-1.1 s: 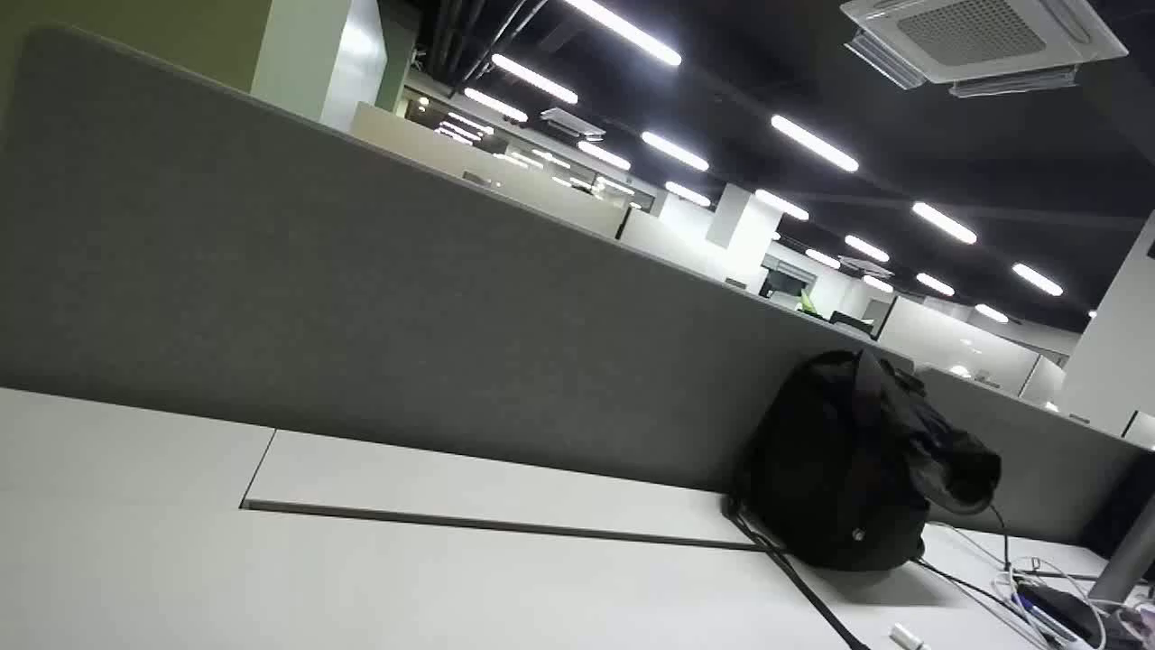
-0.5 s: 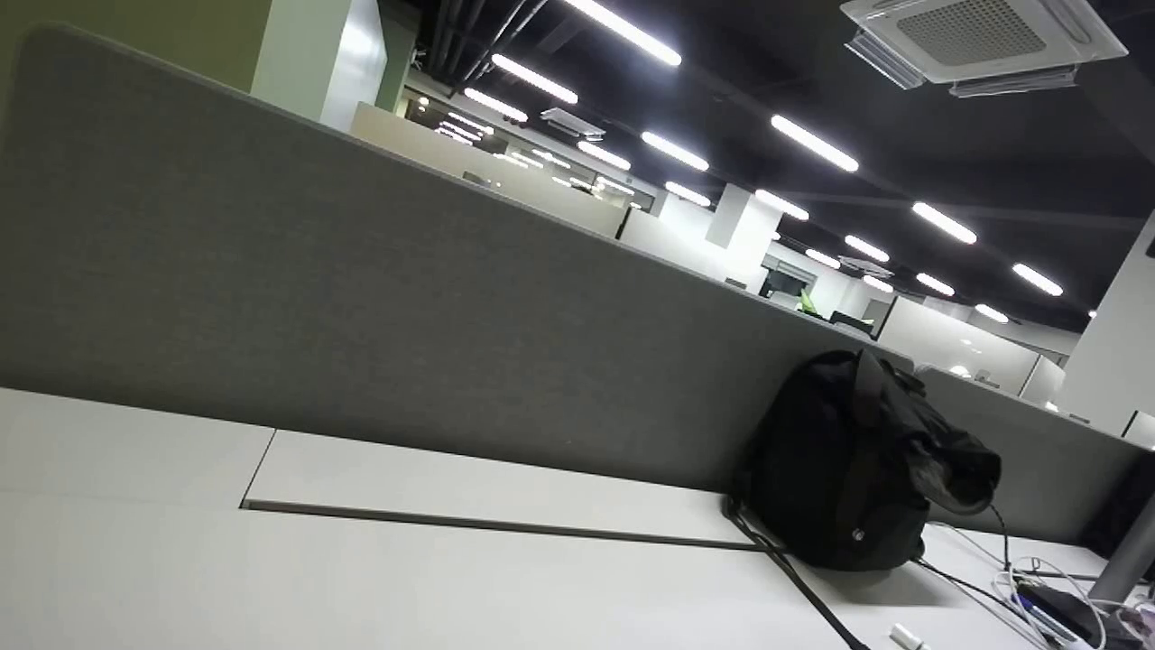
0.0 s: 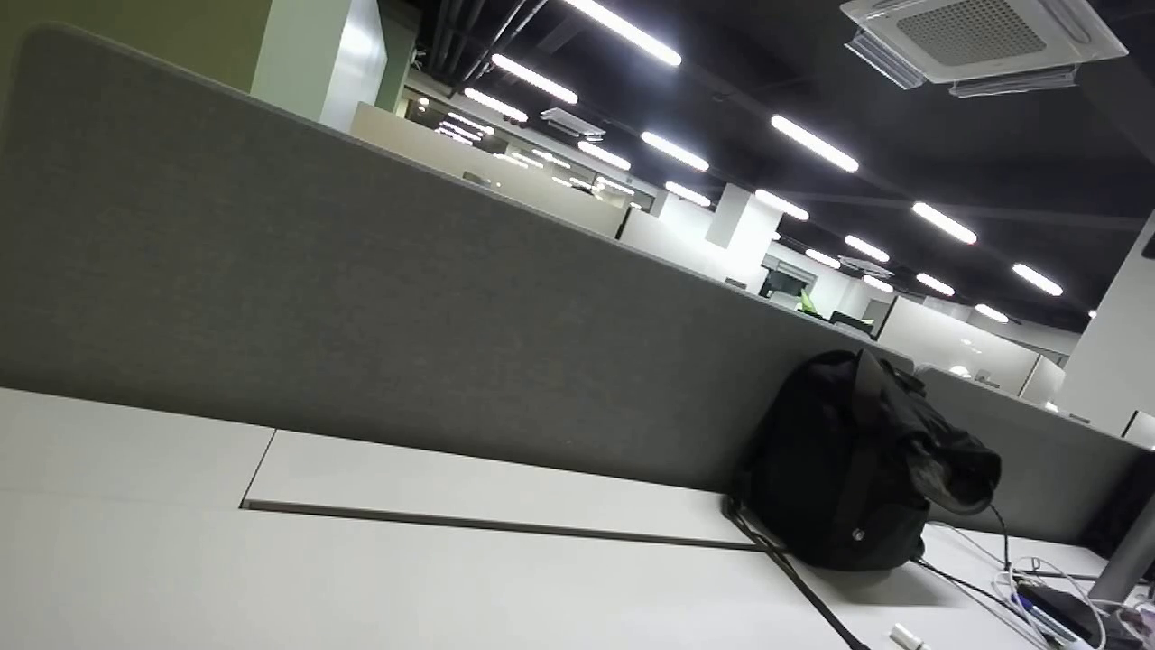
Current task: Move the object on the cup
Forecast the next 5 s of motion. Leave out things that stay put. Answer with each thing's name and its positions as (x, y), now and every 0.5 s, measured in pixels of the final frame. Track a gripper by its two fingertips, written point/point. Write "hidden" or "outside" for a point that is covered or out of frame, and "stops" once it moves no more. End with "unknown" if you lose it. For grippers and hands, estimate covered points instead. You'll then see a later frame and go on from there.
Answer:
black robot gripper: outside (1076, 401)/(1111, 410) (1079, 530)/(1109, 541) (1103, 601)/(1137, 603) (1103, 603)/(1130, 603) (1083, 604)/(1102, 602) (1039, 605)/(1056, 603) outside outside outside outside

